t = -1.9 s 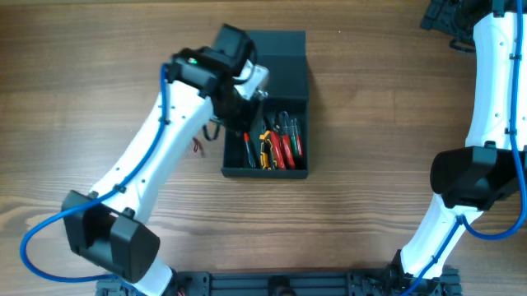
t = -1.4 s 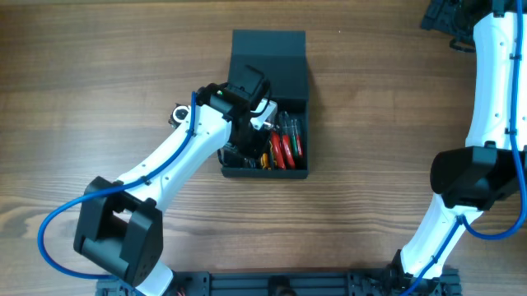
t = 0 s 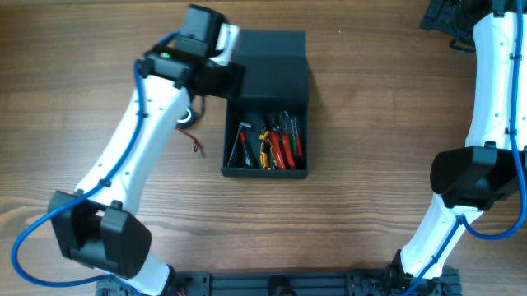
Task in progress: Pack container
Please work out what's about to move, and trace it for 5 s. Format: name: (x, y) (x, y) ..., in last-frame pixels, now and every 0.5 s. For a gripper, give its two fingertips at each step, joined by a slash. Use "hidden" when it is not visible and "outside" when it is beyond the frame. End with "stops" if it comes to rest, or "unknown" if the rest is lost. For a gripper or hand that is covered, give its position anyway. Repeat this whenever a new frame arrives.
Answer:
round black tape measure with red strap: (183, 116) (183, 116) (183, 116) (183, 116) (184, 116) (177, 101) (216, 78) (235, 97) (246, 125) (248, 131) (249, 132)
robot's left gripper: (220, 75)/(247, 82) (160, 94)/(191, 94) (173, 115)/(199, 114) (175, 116)/(200, 117) (177, 119)/(198, 121) (173, 116)/(193, 118) (190, 62)/(214, 67) (261, 96)/(282, 105) (249, 125)/(267, 132) (241, 131)/(263, 139) (241, 19)/(275, 27)

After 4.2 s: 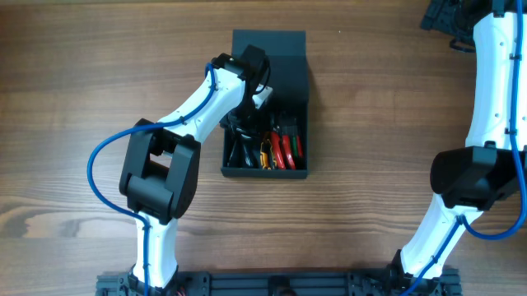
dark box with hinged lid: (267, 104) (267, 104) (267, 104) (267, 104) (267, 104) (267, 104) (267, 104) (267, 104) (264, 104) (262, 95) (266, 121)
robot's left gripper: (242, 131)/(261, 139) (244, 120)/(266, 128) (177, 10)/(223, 5) (159, 33)/(160, 33) (215, 92)/(215, 92) (221, 93)/(221, 93) (224, 94)/(224, 94) (227, 87)/(227, 87) (234, 82)/(234, 82) (232, 73)/(232, 73) (236, 63)/(236, 63)
robot's right gripper: (434, 21)/(479, 36) (434, 21)/(479, 36) (434, 21)/(479, 36) (421, 21)/(421, 21) (355, 77)/(355, 77) (330, 94)/(330, 94) (316, 104)/(316, 104) (306, 97)/(306, 97) (296, 96)/(296, 96) (297, 70)/(297, 70) (301, 48)/(301, 48)

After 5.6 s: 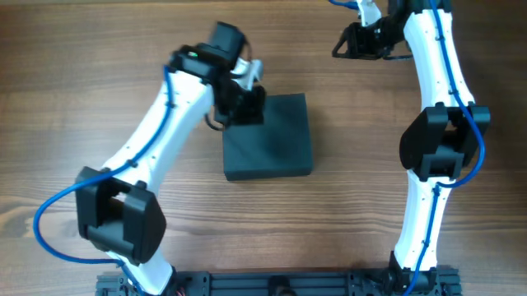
robot's left gripper: (263, 121)/(263, 121) (267, 134)/(267, 134) (231, 93)/(236, 93) (139, 72)/(181, 59) stops
robot's right gripper: (335, 54)/(345, 55) (340, 67)/(351, 68) (339, 66)/(357, 66) (334, 53)/(367, 57) (334, 39)/(366, 42) (337, 19)/(371, 21) outside (389, 141)/(458, 112) (365, 156)/(417, 136) (371, 151)/(419, 140) (380, 150)/(426, 145)

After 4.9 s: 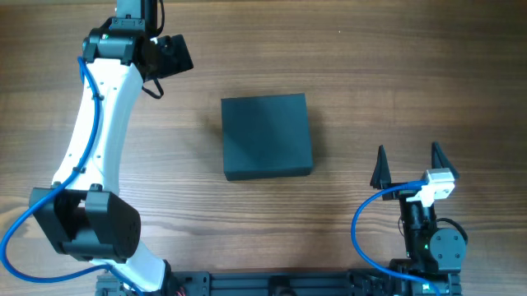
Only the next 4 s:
robot's left gripper: (139, 72)/(181, 59) (139, 72)/(181, 59) (131, 44)/(174, 30) outside/(10, 13) (86, 144)/(121, 127) (121, 150)/(155, 142) (134, 155)/(167, 148) (130, 155)/(176, 155) (132, 157)/(177, 157)

